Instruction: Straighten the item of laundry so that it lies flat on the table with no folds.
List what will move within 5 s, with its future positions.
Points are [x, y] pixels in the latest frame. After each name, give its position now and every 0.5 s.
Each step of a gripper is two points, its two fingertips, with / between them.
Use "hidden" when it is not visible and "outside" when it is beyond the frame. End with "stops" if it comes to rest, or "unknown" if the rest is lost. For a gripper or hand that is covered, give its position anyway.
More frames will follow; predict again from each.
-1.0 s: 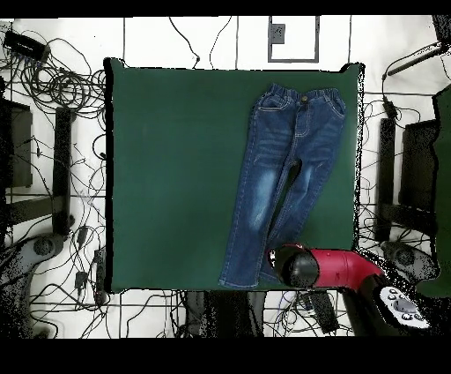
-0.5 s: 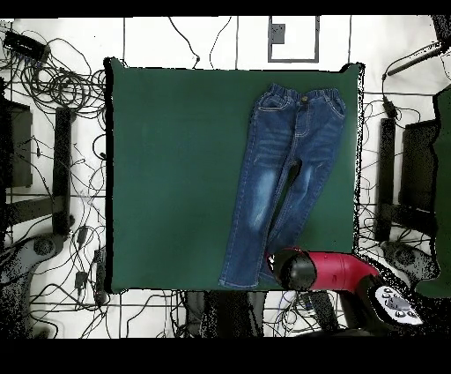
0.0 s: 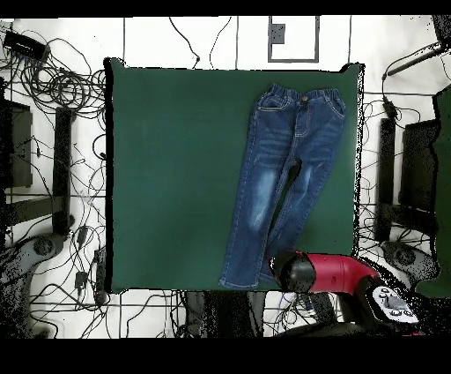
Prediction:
gripper: [279, 262]/[291, 259] [279, 261]/[292, 259] [279, 261]/[292, 259] [283, 261]/[286, 260] [285, 260]/[285, 260] [286, 261]/[286, 261] [291, 263]/[291, 263] [302, 269]/[302, 269] [309, 272]/[309, 272] [312, 272]/[312, 272] [321, 273]/[321, 273]

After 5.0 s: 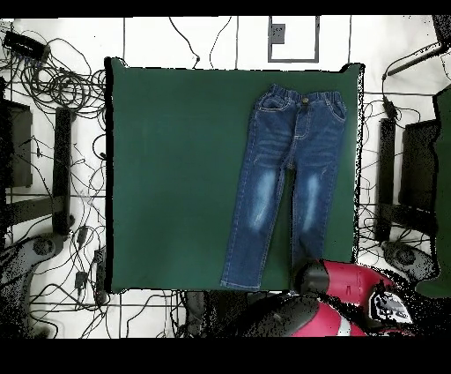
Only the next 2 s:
gripper: [321, 273]/[321, 273] [327, 271]/[327, 271] [330, 270]/[330, 270] [332, 269]/[332, 269] [327, 267]/[329, 267]

